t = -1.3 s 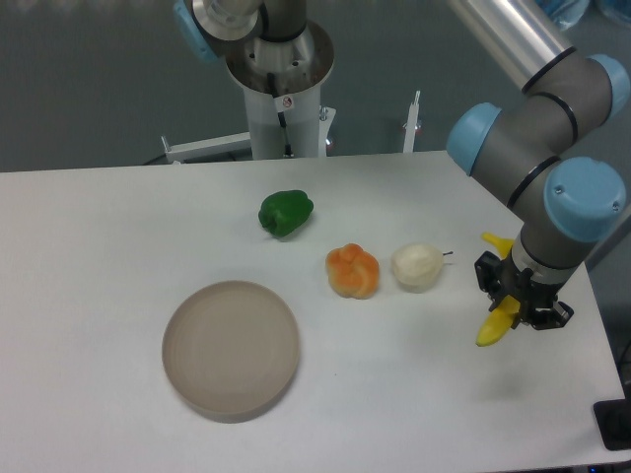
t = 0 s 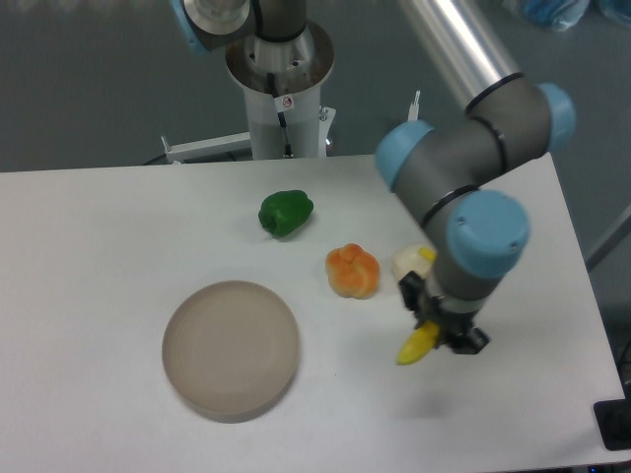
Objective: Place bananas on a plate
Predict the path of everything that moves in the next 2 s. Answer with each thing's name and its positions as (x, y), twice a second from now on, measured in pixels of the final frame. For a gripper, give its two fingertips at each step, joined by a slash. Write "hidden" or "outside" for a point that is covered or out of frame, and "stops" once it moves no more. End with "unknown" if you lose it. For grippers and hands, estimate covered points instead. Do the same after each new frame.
yellow banana: (432, 308) (313, 329) (254, 337) (242, 339) (238, 343)
gripper: (437, 337)/(426, 328) (306, 359)/(295, 348) (261, 371)/(249, 361) (258, 361)/(239, 348) (278, 383)/(232, 350)

